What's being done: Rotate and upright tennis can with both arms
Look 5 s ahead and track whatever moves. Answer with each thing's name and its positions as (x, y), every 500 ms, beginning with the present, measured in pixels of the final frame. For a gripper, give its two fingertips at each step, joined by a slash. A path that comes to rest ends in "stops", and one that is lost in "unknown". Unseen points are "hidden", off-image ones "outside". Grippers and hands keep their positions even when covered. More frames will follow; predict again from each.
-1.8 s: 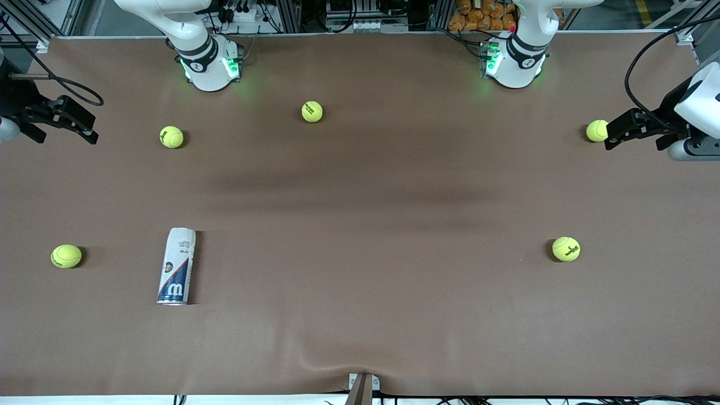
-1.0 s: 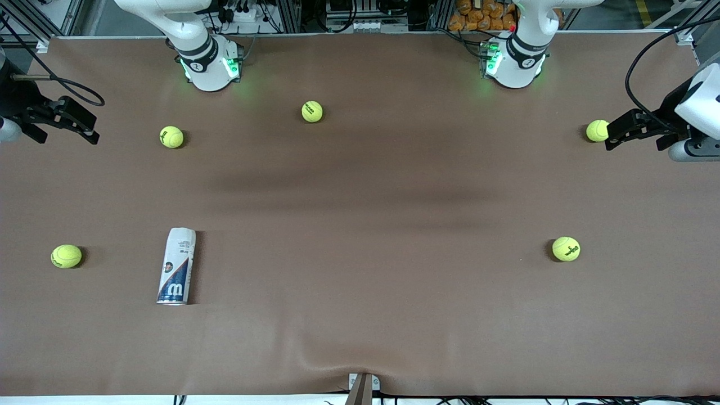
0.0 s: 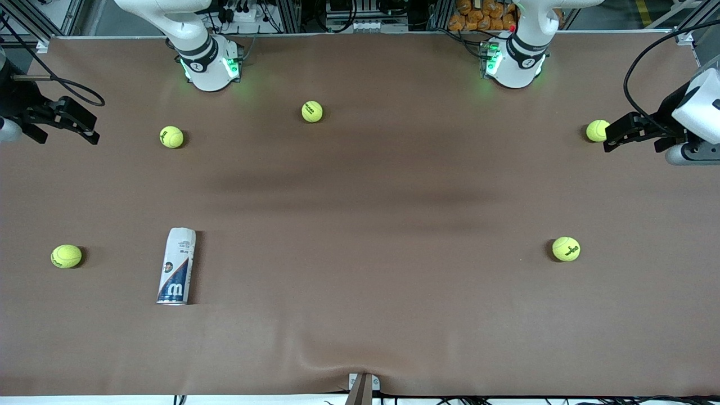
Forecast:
robot's right gripper: (47, 139)/(95, 140) (48, 139)/(96, 140) (48, 139)/(96, 140) (52, 142)/(99, 143) (54, 144)/(100, 145) (73, 164)/(117, 165) (106, 194)/(144, 195) (139, 228)/(173, 228) (156, 246)/(187, 247) (163, 255)/(193, 254) (164, 262)/(195, 261)

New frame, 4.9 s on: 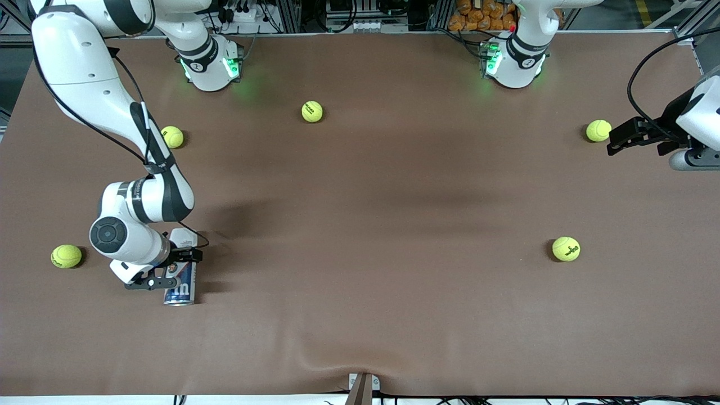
white and blue tennis ball can: (181, 267) (213, 276) (244, 286) (306, 259) (369, 224) (395, 198) stops
robot's left gripper: (610, 152)/(657, 151) (607, 154)/(653, 153) (607, 154)/(653, 153) (606, 154)/(652, 154) (586, 159)/(627, 160) (568, 163)/(605, 166) (556, 168)/(589, 170) (547, 173)/(576, 178) (547, 182)/(567, 189) (533, 181)/(547, 188) (515, 183)/(524, 189)
robot's right gripper: (164, 260)/(194, 259) (171, 270)/(196, 267) (210, 288)/(235, 277) (310, 265)/(325, 245) (370, 235)/(372, 215) (393, 210)/(391, 191) (393, 216)/(393, 193) (403, 211)/(404, 188) (412, 196)/(412, 172) (324, 217)/(342, 189) (139, 242)/(183, 216)

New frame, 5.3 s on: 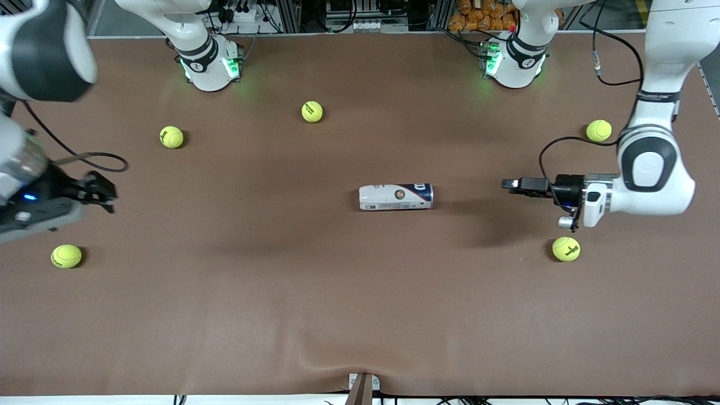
white and blue tennis ball can: (396, 197) (396, 197) (396, 197) (396, 197) (396, 197) (396, 197) (393, 199) (388, 201) (380, 197) (371, 190) (364, 183)
robot's left gripper: (502, 185)/(508, 189) (467, 191)/(474, 192) (452, 190)/(461, 191) (439, 187)/(447, 189) (428, 193)/(437, 194) (422, 197)/(430, 198) (419, 198)/(421, 199) (416, 202)/(416, 202) (398, 198)/(399, 198) (386, 190)/(387, 190) (376, 184)/(377, 184)
robot's right gripper: (56, 225)/(109, 209) (24, 168)/(75, 165) (33, 133)/(84, 135) (37, 134)/(88, 136) (41, 137)/(91, 137) (37, 137)/(88, 137) (28, 137)/(79, 137) (31, 138)/(81, 139) (33, 138)/(83, 138) stops

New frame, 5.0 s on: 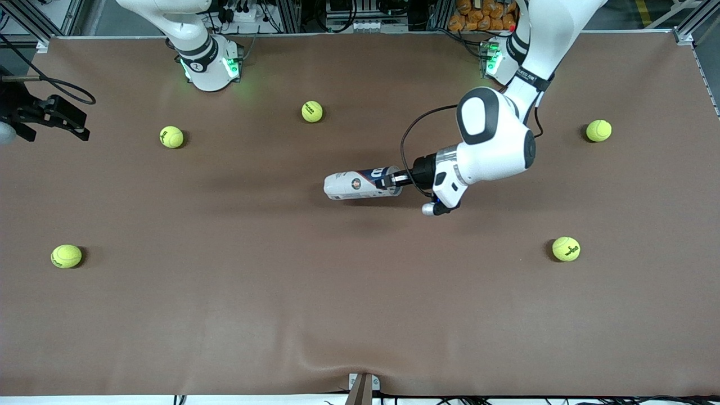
robot's left gripper: (377, 185)/(378, 184) (372, 183)/(373, 182) (366, 179)/(367, 178) (365, 167)/(367, 167) (364, 167)/(365, 167) (349, 167)/(351, 167) (353, 170)/(355, 169) (353, 170)/(354, 169) (350, 172)/(358, 169) (340, 174)/(368, 163) (346, 162)/(378, 148)

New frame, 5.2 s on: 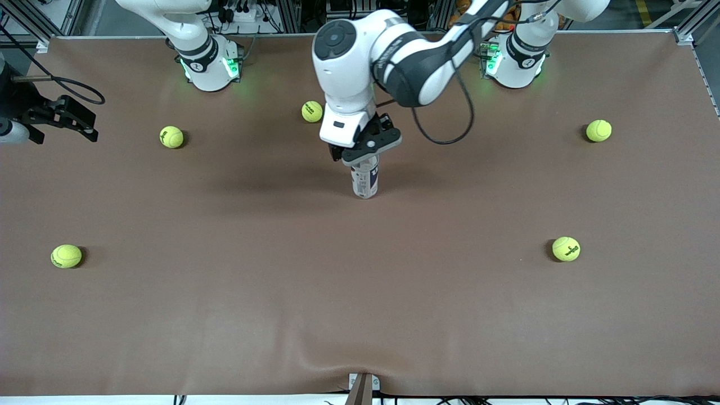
robot's left gripper: (349, 161)/(382, 146) (396, 183)/(431, 167) (453, 202)/(492, 188) (499, 213)/(540, 199) (542, 219)/(581, 204) (540, 195)/(578, 181) (543, 187)/(580, 174) (557, 189)/(596, 177) (627, 178)/(670, 173) (643, 156)/(691, 154) (635, 151)/(682, 149)
robot's right gripper: (45, 139)/(94, 137) (45, 139)/(94, 137) (44, 140)/(94, 138) (46, 140)/(96, 138) (55, 141)/(105, 137) (62, 142)/(111, 138) (51, 144)/(101, 141) stops

